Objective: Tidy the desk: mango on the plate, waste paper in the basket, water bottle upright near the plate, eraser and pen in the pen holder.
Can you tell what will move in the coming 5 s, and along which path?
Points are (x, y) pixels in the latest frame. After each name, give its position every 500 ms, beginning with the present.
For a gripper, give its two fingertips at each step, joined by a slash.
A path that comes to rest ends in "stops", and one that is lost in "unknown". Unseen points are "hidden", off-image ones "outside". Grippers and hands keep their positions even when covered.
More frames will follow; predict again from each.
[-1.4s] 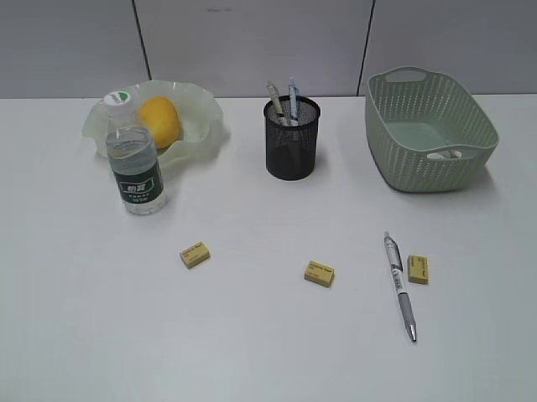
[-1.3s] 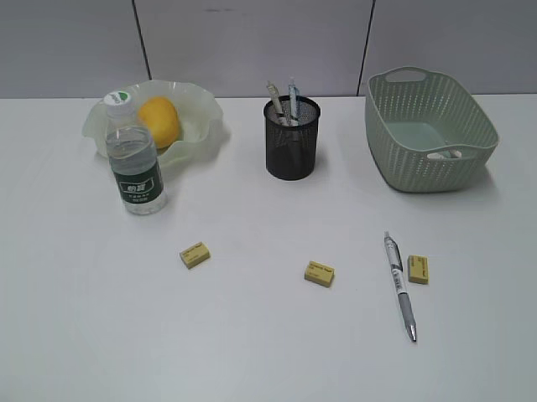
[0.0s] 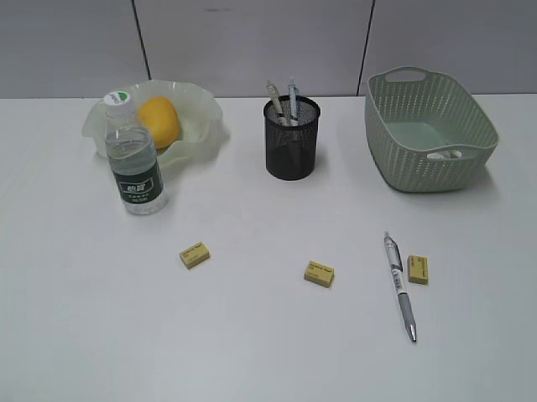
robot's right gripper: outside outside outside outside outside (448, 256)/(503, 260) (398, 291)/(445, 293) (386, 291)/(430, 292) (372, 293)/(413, 294) (379, 281)/(419, 280) (385, 288)/(422, 288)

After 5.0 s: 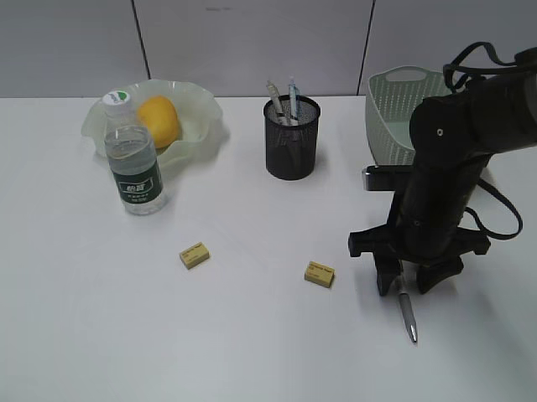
silver pen with grey grip: (400, 286) (400, 286) (400, 290) (395, 190) (365, 75) (319, 22) (297, 41) (286, 61) (288, 73) (291, 90) (292, 106)
robot's right gripper: (385, 288)/(422, 288) (395, 295)/(415, 295) (399, 295)/(409, 295) (393, 197)/(403, 197) (363, 66)/(373, 65) (311, 22)/(320, 20) (284, 54)/(291, 52) (285, 70)/(292, 68) (287, 81)/(294, 78) (289, 97)/(296, 95) (284, 104)/(304, 97)

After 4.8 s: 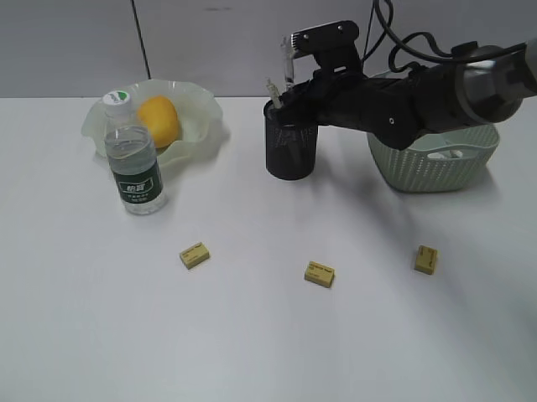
silver pen with grey grip: (291, 94) (294, 125) stops
robot's right gripper: (289, 100)/(299, 97) (285, 112)/(312, 103) (296, 59)/(328, 53) (353, 70)/(382, 67) (483, 81)/(515, 82) (518, 102)/outside outside outside stops

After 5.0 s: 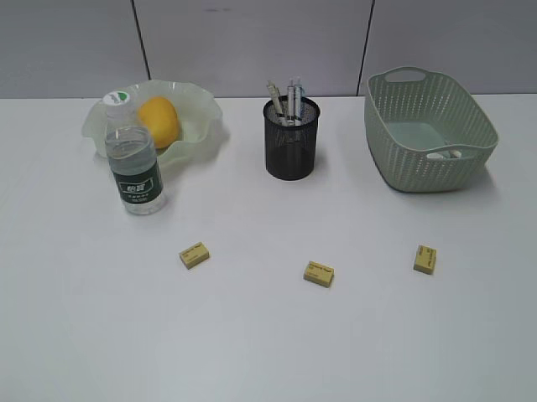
robot's left gripper: outside outside outside outside outside outside outside outside outside (117, 220)/(141, 248) (176, 232)/(193, 253)

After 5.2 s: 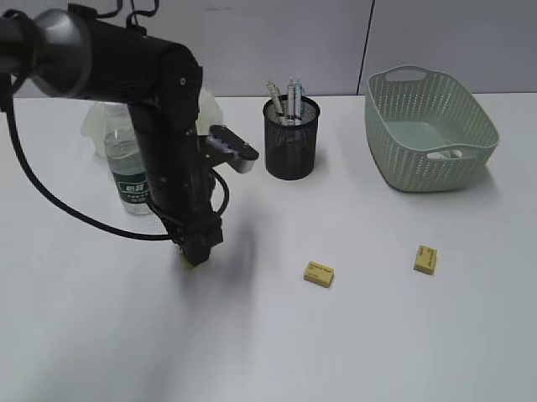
yellow eraser: (194, 255) (194, 255) (192, 254) (188, 261) (227, 167) (272, 60) (288, 82) hidden hidden hidden hidden
robot's left gripper: (183, 238)/(199, 258) (195, 238)/(210, 257) (190, 244)/(203, 260) (189, 250)/(197, 260) (223, 187)/(234, 195) (276, 33)/(291, 36) (287, 60)/(300, 63) (290, 81)/(303, 84) (299, 86)/(312, 90) (289, 85)/(323, 93) (297, 55)/(336, 57)

